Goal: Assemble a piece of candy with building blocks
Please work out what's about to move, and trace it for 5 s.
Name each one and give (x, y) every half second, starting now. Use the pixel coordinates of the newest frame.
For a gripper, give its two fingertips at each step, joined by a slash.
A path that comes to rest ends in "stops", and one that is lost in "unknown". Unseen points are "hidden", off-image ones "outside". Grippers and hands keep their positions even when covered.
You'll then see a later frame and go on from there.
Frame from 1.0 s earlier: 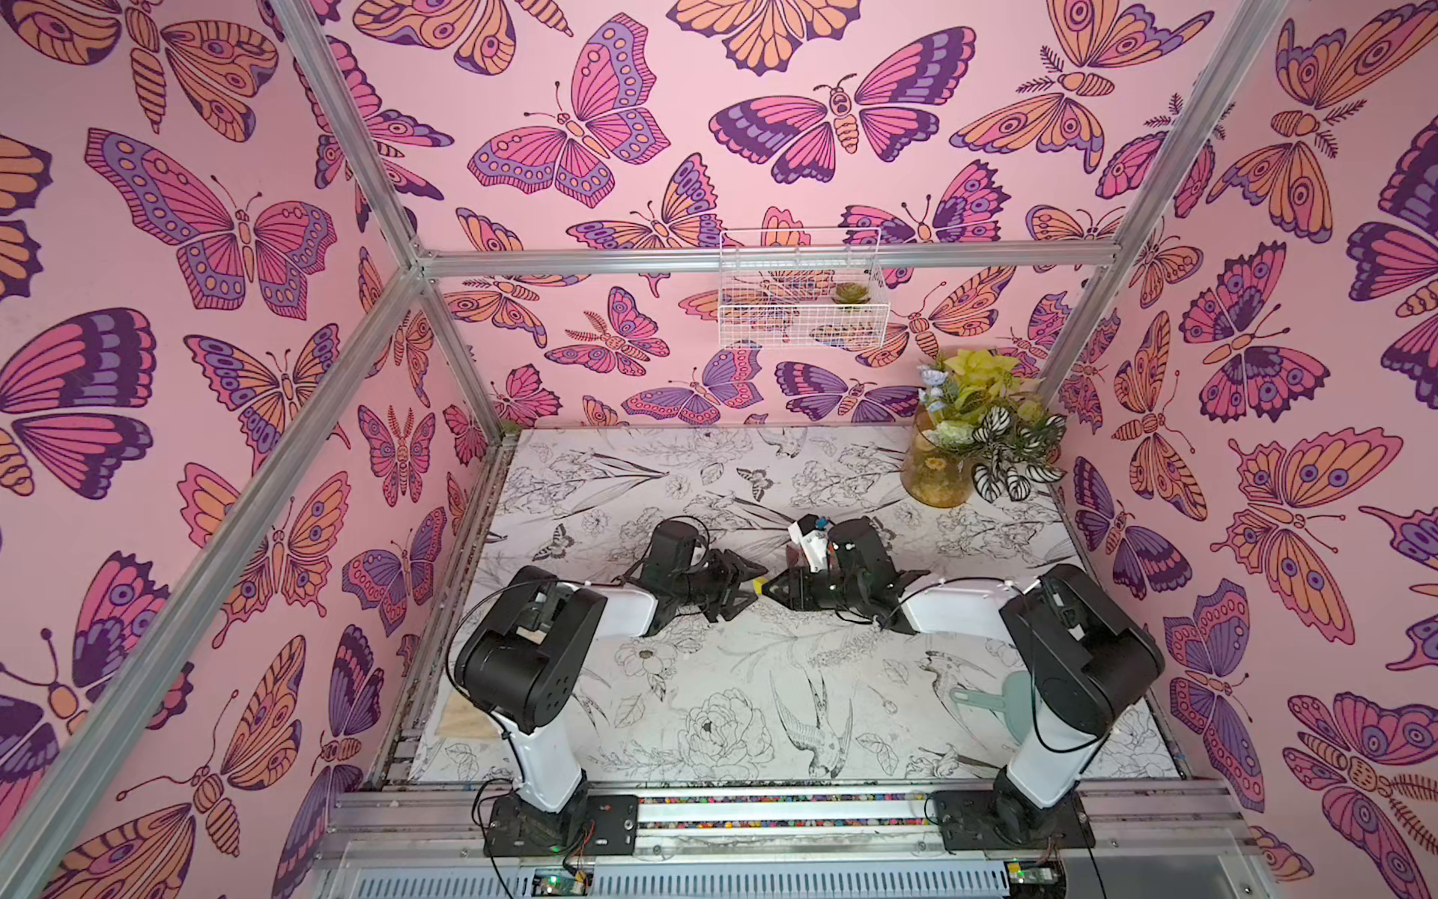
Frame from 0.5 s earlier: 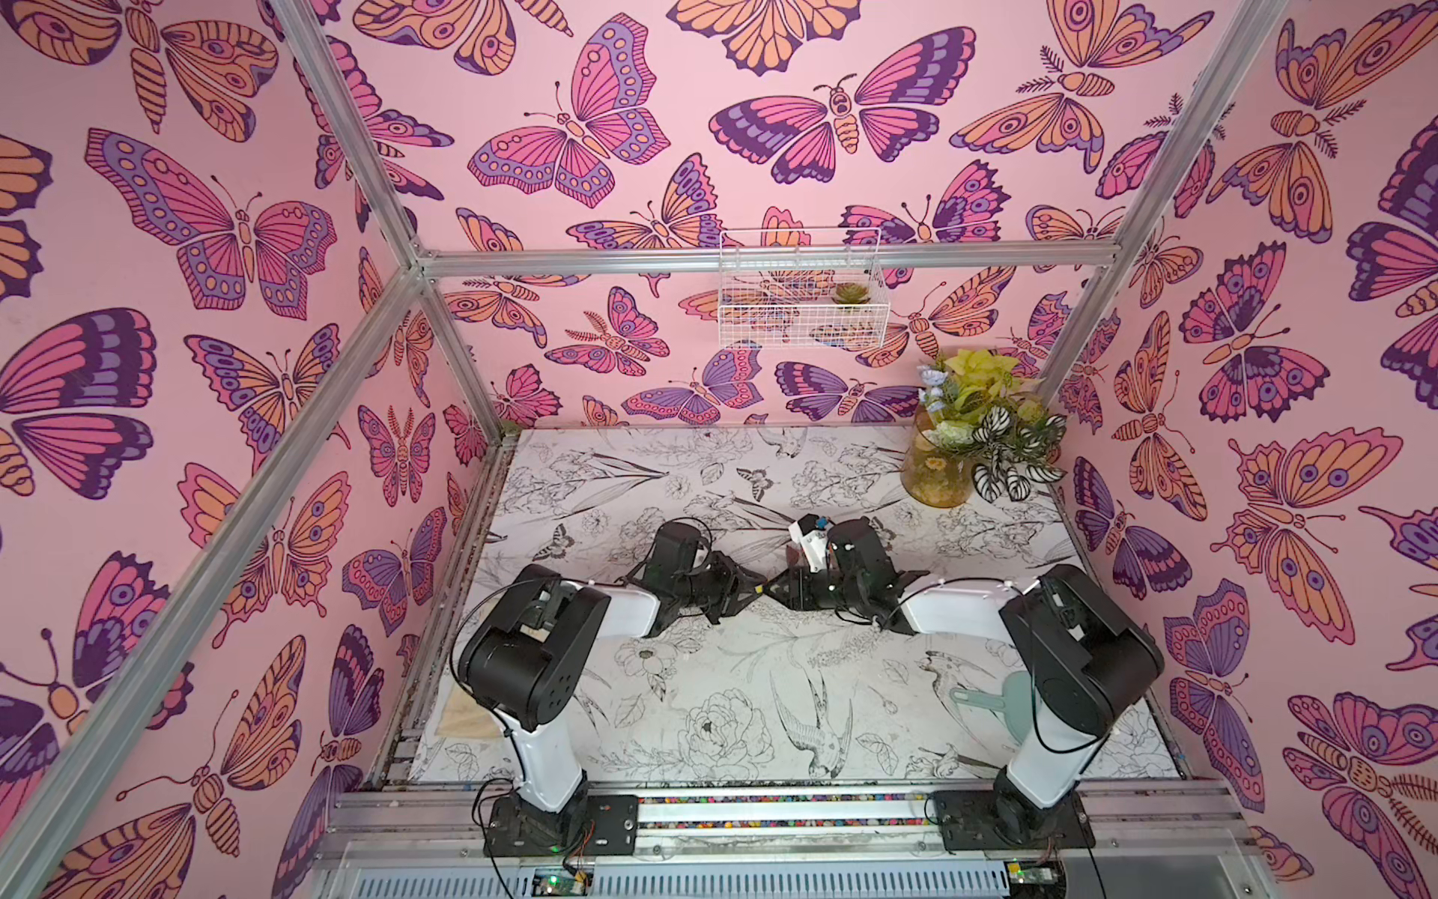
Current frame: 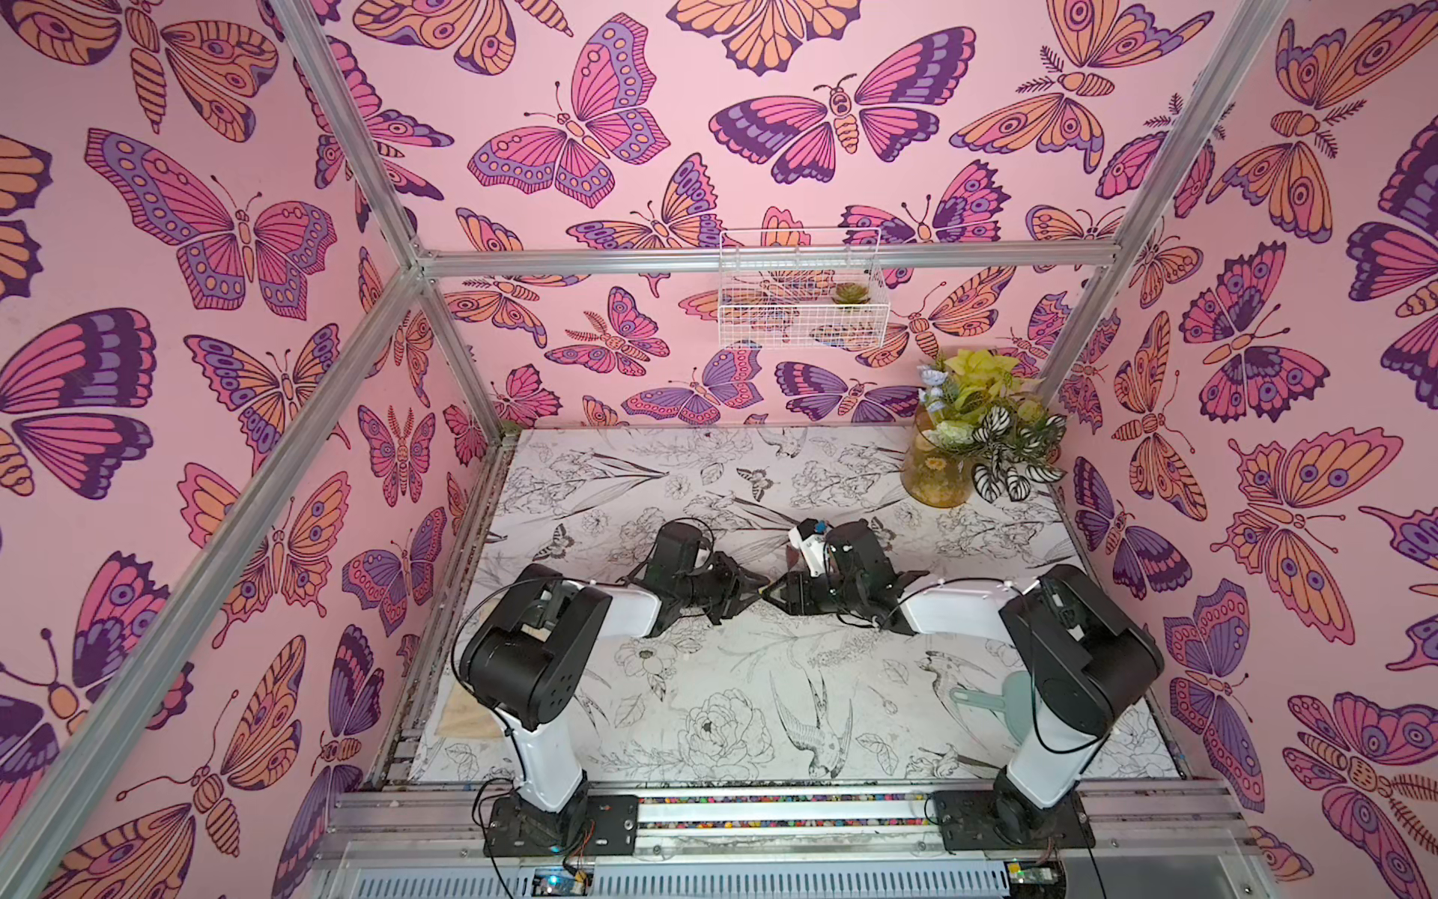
small yellow triangular block: hidden (762, 571) (789, 614) (791, 632) (793, 629) (793, 629) (793, 629) hidden hidden hidden hidden
robot's left gripper: (766, 593)/(770, 583) (757, 571)/(764, 564) (786, 611)/(797, 610) (788, 631)/(799, 631) (782, 627)/(811, 628) (750, 548)/(778, 544) (674, 552)/(691, 543) stops
robot's right gripper: (764, 597)/(778, 596) (803, 567)/(821, 564) (842, 568)/(862, 567) (847, 572)/(868, 571) (848, 570)/(869, 569) (828, 588)/(852, 583) (776, 594)/(803, 594) (784, 618)/(810, 622) stops

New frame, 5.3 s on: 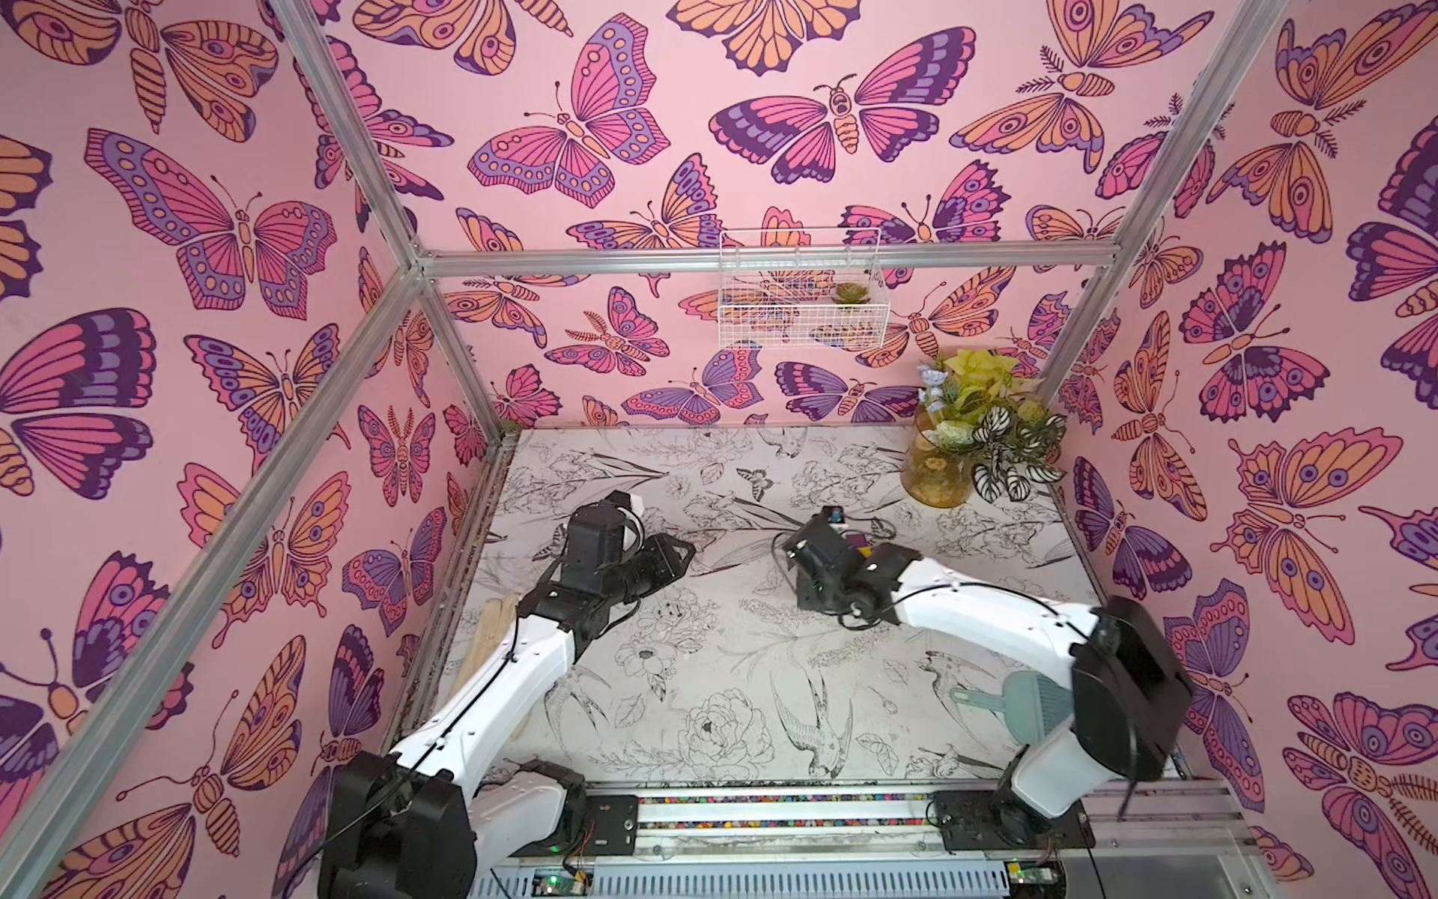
robot's left gripper: (681, 556)/(694, 548) (682, 556)/(695, 548) (683, 556)/(695, 547) (683, 557)/(696, 549) (684, 559)/(696, 551) (684, 559)/(696, 551) (684, 559)/(696, 551) (684, 558)/(697, 549) (584, 537)/(643, 527) (536, 587)/(595, 580) (541, 561)/(600, 555)
robot's right gripper: (814, 585)/(825, 585) (887, 555)/(897, 556) (884, 543)/(894, 544) (873, 533)/(882, 533) (871, 538)/(880, 538) (870, 543)/(879, 544) (867, 545)/(883, 545) (888, 503)/(911, 504) (950, 536)/(1011, 546) (936, 563)/(993, 566) (945, 544)/(1000, 552)

